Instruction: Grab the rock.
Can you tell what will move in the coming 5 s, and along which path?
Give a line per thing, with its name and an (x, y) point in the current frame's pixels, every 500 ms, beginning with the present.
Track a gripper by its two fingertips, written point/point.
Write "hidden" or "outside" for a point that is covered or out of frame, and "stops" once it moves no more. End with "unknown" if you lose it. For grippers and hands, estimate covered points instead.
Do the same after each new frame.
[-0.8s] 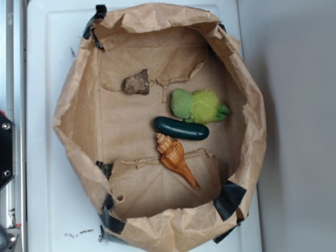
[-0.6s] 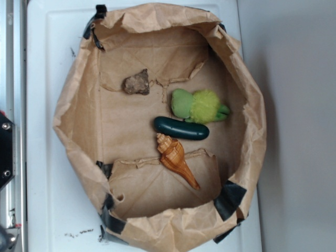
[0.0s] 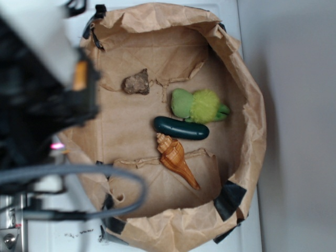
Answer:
black robot gripper: (87, 100)/(34, 89) (133, 87)/(84, 74) (188, 96)/(147, 81) (209, 101)/(173, 85) (190, 100)/(156, 82) (174, 93)/(140, 73) (174, 87)/(141, 68) (163, 79)/(130, 59) (151, 74)/(120, 55) (154, 80)/(128, 64) (157, 82)/(135, 70)

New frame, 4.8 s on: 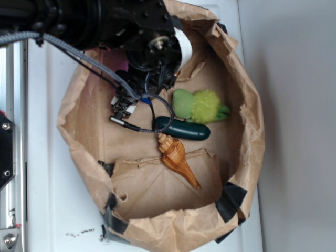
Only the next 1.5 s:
black robot gripper: (156, 84)/(135, 71) (158, 79)/(136, 67) (159, 75)/(136, 62) (160, 71)/(137, 59)

